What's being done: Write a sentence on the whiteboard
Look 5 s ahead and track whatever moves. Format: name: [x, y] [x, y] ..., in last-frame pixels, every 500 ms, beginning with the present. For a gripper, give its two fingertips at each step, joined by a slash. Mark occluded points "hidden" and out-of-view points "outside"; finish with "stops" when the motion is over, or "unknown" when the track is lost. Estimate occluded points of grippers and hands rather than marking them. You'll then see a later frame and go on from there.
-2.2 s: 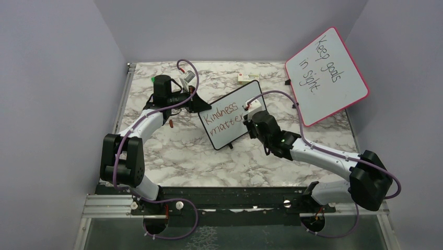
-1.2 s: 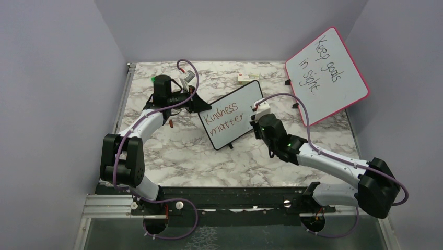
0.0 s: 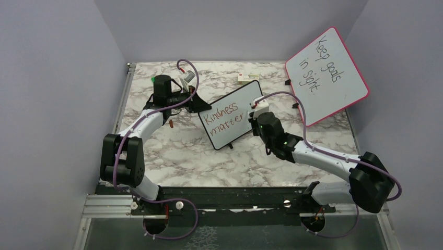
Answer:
white marker pen: [250, 119] [249, 118] [249, 119] [250, 119] [251, 121] [251, 123] [247, 130] [237, 140] [235, 140] stops
robot's right gripper: [252, 119]/[254, 118] [250, 119]/[252, 118] [249, 120]/[251, 119] [252, 122]/[254, 121] [252, 125]/[254, 124] [250, 124]/[252, 124] [247, 131]/[248, 129] [237, 142]/[239, 140] stops

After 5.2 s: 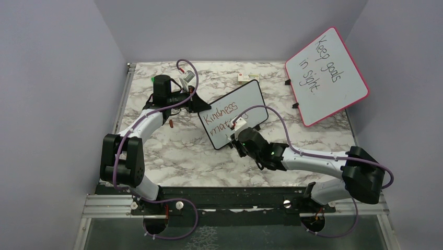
white marker pen: [233, 141] [233, 141] [233, 139] [233, 137] [234, 139] [233, 138] [233, 136] [235, 137] [236, 137] [239, 134] [239, 133]
robot's right gripper: [235, 143]/[236, 141] [234, 142]/[236, 141] [234, 140]/[236, 139] [236, 138]/[237, 137] [237, 141]/[239, 140] [237, 140]/[238, 139] [236, 135]/[238, 134] [237, 136]/[239, 135] [239, 140]/[241, 139] [242, 134]/[244, 133] [241, 135]/[243, 133]

